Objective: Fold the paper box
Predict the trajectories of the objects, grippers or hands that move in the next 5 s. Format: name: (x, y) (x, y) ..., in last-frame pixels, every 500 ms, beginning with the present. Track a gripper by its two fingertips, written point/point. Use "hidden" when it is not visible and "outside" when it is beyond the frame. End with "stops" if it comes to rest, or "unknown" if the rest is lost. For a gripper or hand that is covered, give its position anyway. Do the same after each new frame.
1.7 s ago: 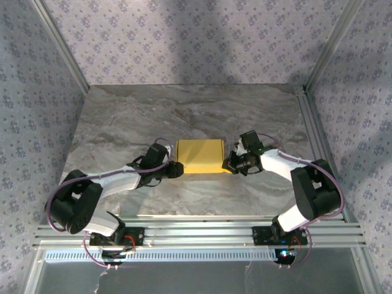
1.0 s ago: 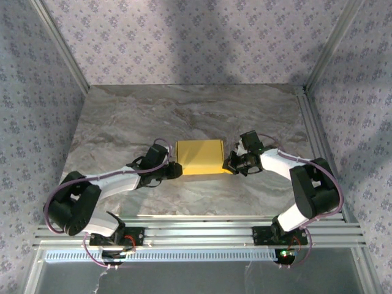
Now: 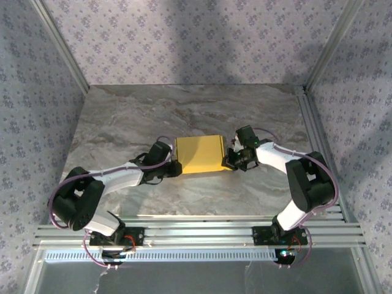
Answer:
robot's left gripper: (179, 170)/(181, 170) (179, 168)/(181, 168) (179, 167)/(182, 166) (171, 164)/(181, 164) (173, 160)/(182, 160) (178, 157)/(183, 157) (179, 157)/(182, 157) (186, 157)/(186, 157) (179, 155)/(179, 155) (172, 159)/(172, 159) (169, 162)/(169, 162)
robot's right gripper: (222, 166)/(222, 166) (223, 164)/(223, 164) (223, 162)/(225, 162) (223, 159)/(226, 159) (223, 159)/(227, 159) (223, 153)/(230, 154) (216, 164)/(224, 165) (197, 166)/(202, 170) (227, 148)/(235, 152) (226, 148)/(236, 151) (214, 146)/(225, 150)

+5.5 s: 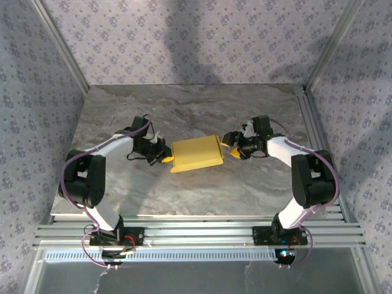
yellow paper box: (197, 154) (200, 148) (201, 146) (205, 144) (208, 141) (209, 142) (207, 144) (205, 145) (193, 150) (189, 156) (189, 158)
robot's left gripper: (173, 158)/(173, 158) (175, 154)/(175, 154) (177, 153)/(177, 153) (177, 151)/(177, 151) (158, 145)/(167, 133) (174, 154)/(177, 136) (189, 149)/(188, 136) (188, 145)/(187, 139) (171, 150)/(170, 144) (167, 160)/(167, 154) (167, 160)/(167, 154)
robot's right gripper: (222, 143)/(230, 152) (219, 139)/(225, 151) (218, 133)/(222, 145) (216, 137)/(218, 143) (225, 134)/(226, 140) (225, 137)/(226, 144) (223, 138)/(224, 144) (225, 136)/(227, 149) (225, 150)/(240, 137) (197, 169)/(199, 144) (192, 169)/(192, 156)

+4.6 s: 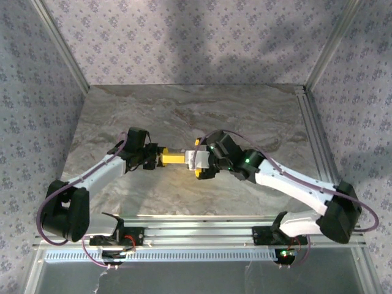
yellow paper box: (189, 157) (189, 159) (192, 163) (200, 170) (199, 168) (199, 167) stops
robot's left gripper: (167, 160)/(167, 154) (167, 160)/(168, 154) (166, 165)/(168, 150) (160, 144)/(164, 141) (172, 153)/(176, 154) (166, 157)/(172, 160) (170, 158)/(175, 161) (169, 158)/(174, 161) (172, 160)/(173, 160) (174, 158)/(174, 158) (174, 157)/(174, 157)
robot's right gripper: (196, 169)/(197, 146) (192, 166)/(192, 156) (196, 167)/(196, 160) (206, 172)/(206, 166) (204, 168)/(203, 162) stops

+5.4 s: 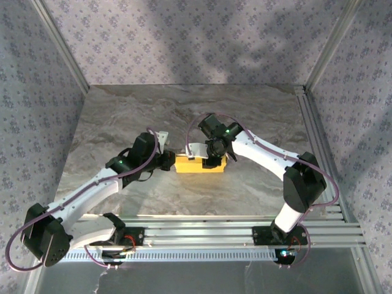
robot's right gripper: (204, 165)/(203, 160) (204, 165)/(203, 159) (204, 164)/(203, 158) (202, 165)/(202, 155) (204, 155)/(208, 141) (225, 157)/(232, 153) (226, 159)/(231, 156) (225, 157)/(227, 156) (226, 154)/(227, 154) stops

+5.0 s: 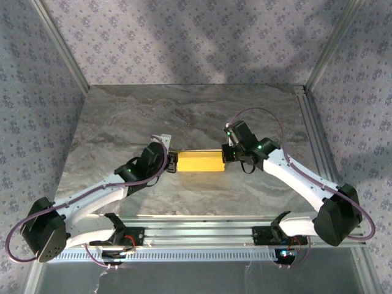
robot's right gripper: (226, 151)/(226, 151) (226, 152)/(226, 152) (226, 151)/(226, 151) (226, 150)/(226, 150) (227, 150)/(227, 150) (226, 151)/(226, 151) (220, 155)/(226, 154) (216, 160)/(226, 158) (228, 145)/(238, 151) (223, 151)/(231, 159) (223, 150)/(228, 157)

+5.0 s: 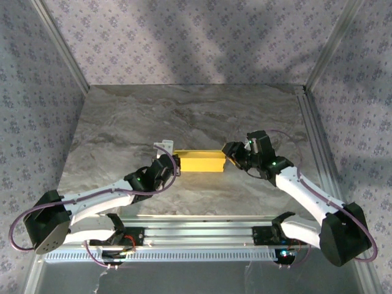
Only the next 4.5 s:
robot's right gripper: (223, 150)/(228, 157) (224, 152)/(227, 156) (226, 150)/(234, 159) (226, 150)/(232, 157) (226, 150)/(231, 155) (224, 148)/(229, 150) (224, 150)/(226, 151) (225, 149)/(225, 149) (225, 152)/(232, 154) (221, 152)/(226, 154)

